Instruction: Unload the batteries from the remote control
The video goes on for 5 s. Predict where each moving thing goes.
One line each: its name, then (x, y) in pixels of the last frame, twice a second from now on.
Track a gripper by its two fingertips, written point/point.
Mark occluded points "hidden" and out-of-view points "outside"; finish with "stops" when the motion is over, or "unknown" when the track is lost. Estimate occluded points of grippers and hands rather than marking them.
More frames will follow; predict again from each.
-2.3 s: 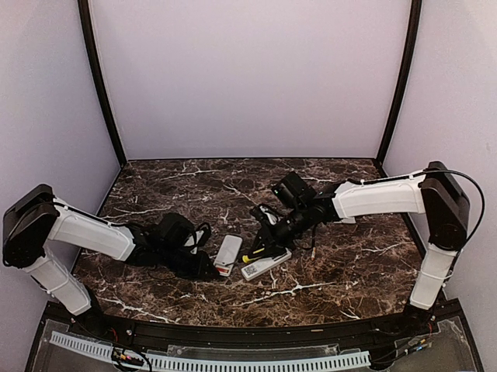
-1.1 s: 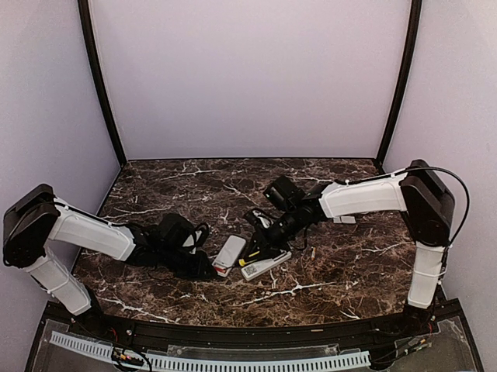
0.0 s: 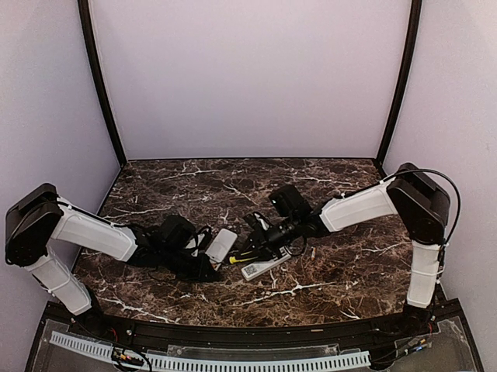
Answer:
plain white remote control: (220, 249) (217, 251) (213, 256) (213, 256) (213, 257) (214, 257) (219, 258) (222, 260) (222, 260) (224, 260) (226, 260)
yellow and black screwdriver: (235, 259) (235, 260) (234, 262) (239, 257) (245, 254) (248, 255) (250, 255) (257, 244) (259, 244) (252, 247) (243, 246)
red battery: (212, 261) (208, 264) (201, 268) (201, 268) (201, 268) (202, 268) (208, 271) (212, 273) (212, 273) (219, 274) (229, 275)
blue battery: hidden hidden (189, 262) (194, 260) (204, 257) (204, 257) (204, 257) (204, 257) (204, 257) hidden hidden
robot's left gripper: (215, 277)/(218, 277) (205, 278)/(211, 278) (178, 268)/(190, 264) (196, 244)/(209, 241) (211, 240)/(222, 239) (214, 243)/(224, 243) (221, 243)/(225, 242) (216, 246)/(222, 244) (203, 250)/(214, 247) (205, 266)/(217, 263) (216, 271)/(228, 268)
robot's right gripper: (237, 259)/(240, 261) (237, 260)/(239, 262) (237, 261)/(239, 263) (244, 253)/(247, 254) (249, 254)/(252, 255) (251, 253)/(254, 254) (253, 254)/(256, 255) (261, 247)/(264, 248) (263, 244)/(267, 245) (256, 247)/(260, 248) (246, 245)/(249, 246)

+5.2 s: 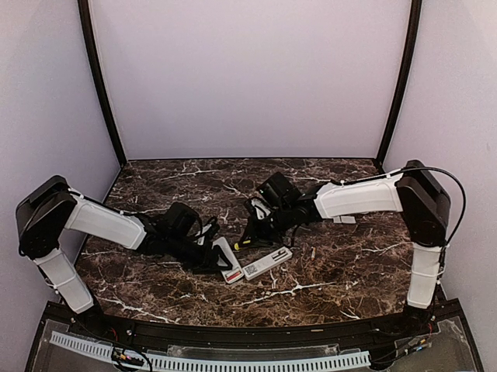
plain white remote control: (228, 260) (225, 258) (221, 259) (220, 259) (219, 259) (214, 259) (208, 258) (206, 259) stops
yellow and black screwdriver: (238, 246) (237, 241) (239, 235) (249, 238) (254, 249) (254, 252) (253, 247) (253, 243) stops
red battery: (234, 275) (238, 266) (238, 263) (238, 262) (237, 262) (232, 260) (227, 259) stops
robot's left gripper: (220, 271)/(231, 268) (220, 270)/(232, 267) (209, 251)/(224, 251) (204, 235)/(219, 235) (199, 243)/(215, 243) (199, 239)/(213, 241) (204, 237)/(216, 242) (205, 246)/(218, 253) (207, 251)/(222, 262) (204, 253)/(221, 267) (200, 251)/(220, 267)
robot's right gripper: (240, 246)/(244, 247) (235, 245)/(239, 245) (234, 237)/(238, 238) (265, 245)/(269, 246) (263, 254)/(267, 255) (250, 252)/(254, 252) (246, 244)/(250, 245) (256, 242)/(260, 243) stops

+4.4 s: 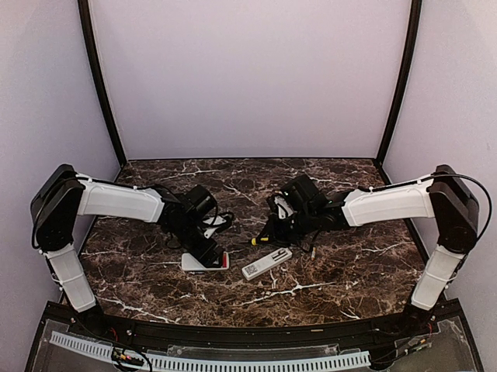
plain white remote control: (205, 261) (205, 262) (205, 263) (207, 264) (216, 265) (224, 269) stops
yellow and black screwdriver: (256, 241) (255, 241) (255, 240) (257, 237) (260, 249) (263, 256) (265, 259) (264, 260) (263, 260) (263, 258) (265, 253)
red battery: (224, 260) (224, 260) (223, 258) (223, 254) (233, 255) (242, 260) (244, 265) stops
blue battery: (198, 272) (198, 272) (200, 276) (204, 286) (206, 288) stops
robot's left gripper: (204, 253)/(221, 266) (201, 251)/(220, 268) (201, 254)/(218, 269) (207, 255)/(217, 266) (218, 256)/(227, 266) (227, 262)/(235, 273) stops
robot's right gripper: (258, 241)/(262, 242) (257, 241)/(261, 242) (256, 240)/(260, 241) (260, 237)/(263, 238) (261, 249)/(264, 250) (266, 256)/(270, 256) (267, 259)/(271, 259) (267, 261)/(271, 261) (264, 261)/(268, 261) (265, 260)/(268, 262) (263, 255)/(265, 257)

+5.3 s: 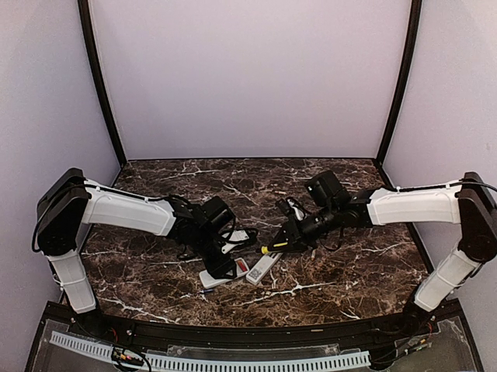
yellow and black screwdriver: (266, 250) (266, 258) (265, 261) (262, 259) (258, 258) (257, 254) (258, 251) (261, 258) (261, 264) (259, 263) (257, 261)
robot's right gripper: (269, 249)/(272, 251) (271, 261)/(275, 261) (267, 261)/(271, 261) (264, 258)/(267, 258) (260, 260)/(263, 261) (263, 262)/(265, 264) (261, 247)/(263, 249) (268, 257)/(271, 258) (264, 264)/(268, 264) (259, 265)/(262, 265) (260, 261)/(264, 260)

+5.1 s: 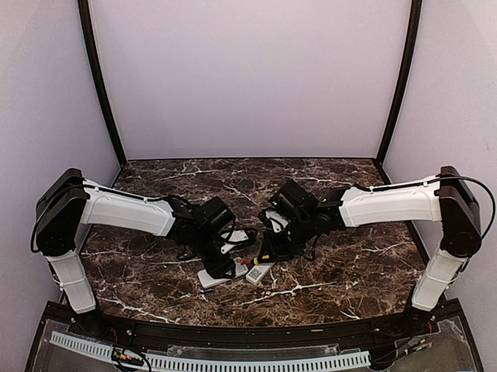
plain white remote control: (223, 273) (223, 273) (223, 273) (223, 273) (223, 273) (222, 268) (218, 246) (216, 232) (218, 232) (216, 230) (207, 223)
yellow and black screwdriver: (257, 260) (255, 258) (250, 258) (248, 258) (253, 259) (258, 255) (263, 233) (262, 222) (255, 224) (255, 222) (254, 227)
red battery: (242, 261) (243, 259) (240, 264) (239, 266) (240, 265) (240, 260) (235, 239) (232, 225) (235, 226) (230, 222) (217, 209)
robot's left gripper: (225, 262)/(233, 276) (226, 262)/(233, 275) (226, 262)/(233, 275) (225, 262)/(233, 276) (226, 262)/(233, 275) (225, 262)/(233, 275) (219, 244)/(226, 261) (215, 216)/(223, 235) (216, 217)/(224, 236) (217, 218)/(225, 238) (220, 223)/(225, 236)
robot's right gripper: (260, 260)/(264, 260) (258, 258)/(262, 258) (254, 256)/(258, 257) (250, 258)/(254, 258) (256, 260)/(260, 261) (263, 257)/(267, 257) (267, 243)/(271, 243) (266, 226)/(270, 225) (259, 224)/(262, 224) (256, 222)/(260, 221) (254, 233)/(258, 232)

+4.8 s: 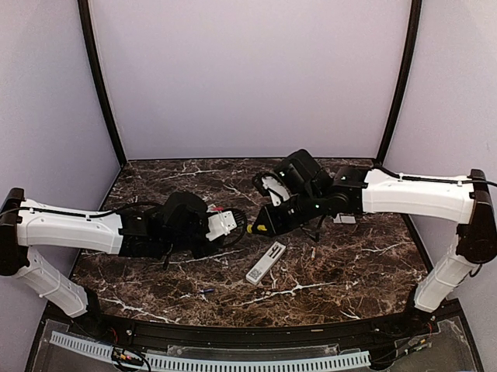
plain white remote control: (211, 226) (199, 216) (193, 211) (193, 211) (192, 210) (189, 208) (188, 208) (190, 207) (195, 205) (201, 202) (206, 203)
yellow and black screwdriver: (252, 229) (258, 225) (264, 223) (269, 223) (273, 221) (277, 216) (279, 215) (278, 215) (275, 210) (272, 205) (266, 200)
robot's left gripper: (220, 223)/(225, 236) (210, 211)/(221, 228) (192, 201)/(213, 210) (179, 207)/(203, 214) (182, 210)/(195, 215) (183, 201)/(196, 204) (175, 216)/(197, 218) (176, 215)/(190, 217) (182, 203)/(194, 204) (197, 220)/(200, 215) (198, 222)/(196, 214)
robot's right gripper: (253, 231)/(258, 230) (260, 229)/(264, 229) (267, 226)/(271, 226) (273, 224)/(277, 224) (275, 224)/(279, 224) (283, 214)/(286, 214) (282, 216)/(286, 216) (282, 218)/(285, 219) (285, 213)/(289, 213) (282, 205)/(285, 205) (270, 205)/(272, 204)

